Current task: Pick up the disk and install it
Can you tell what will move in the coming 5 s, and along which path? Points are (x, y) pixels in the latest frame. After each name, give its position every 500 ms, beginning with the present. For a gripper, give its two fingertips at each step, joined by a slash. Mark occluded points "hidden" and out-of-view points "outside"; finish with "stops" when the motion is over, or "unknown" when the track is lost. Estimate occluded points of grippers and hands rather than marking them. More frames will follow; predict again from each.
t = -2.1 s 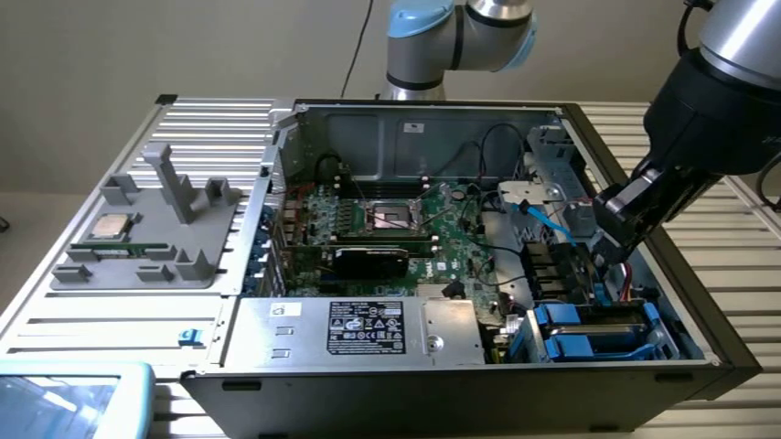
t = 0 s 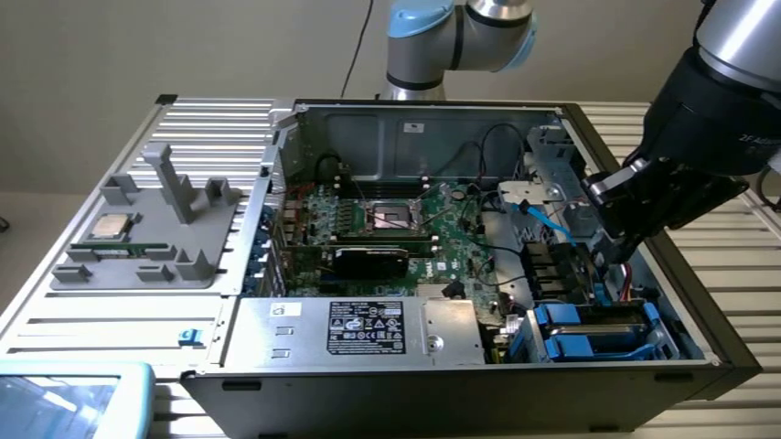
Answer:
gripper: (609, 256)/(610, 256) (610, 256)/(610, 256) (610, 257)/(611, 257) (610, 257)/(611, 257) (613, 262)/(614, 262) (621, 276)/(621, 276) (620, 283)/(620, 283) (618, 285)/(619, 285) (616, 293)/(616, 293) (612, 300)/(613, 300) (608, 305)/(608, 305)

